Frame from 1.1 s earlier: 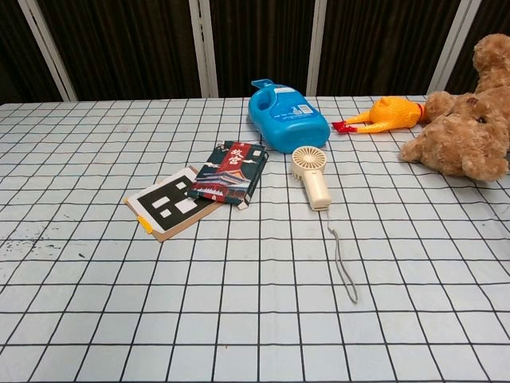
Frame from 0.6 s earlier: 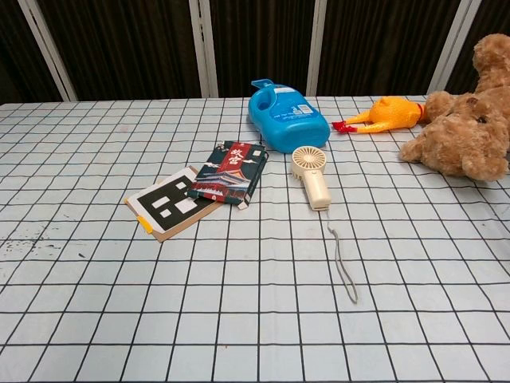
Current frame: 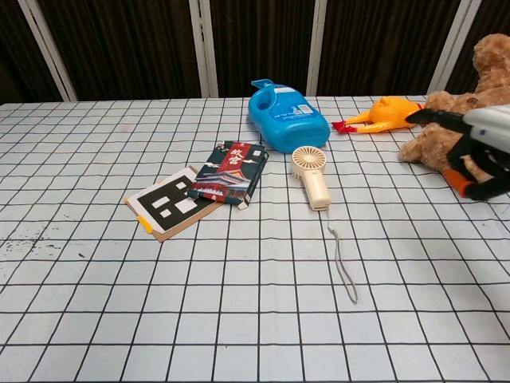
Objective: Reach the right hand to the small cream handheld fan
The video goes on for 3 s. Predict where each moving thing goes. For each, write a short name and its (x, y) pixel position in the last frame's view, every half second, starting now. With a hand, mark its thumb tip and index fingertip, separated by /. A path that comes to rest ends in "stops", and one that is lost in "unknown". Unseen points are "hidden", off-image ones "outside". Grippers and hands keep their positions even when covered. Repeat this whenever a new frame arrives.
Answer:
right robot hand: (447, 172)/(406, 120) (360, 183)/(329, 147) (344, 198)/(316, 164) (340, 201)/(313, 167) (340, 203)/(313, 169) (343, 210)/(315, 173) (342, 198)/(314, 166)

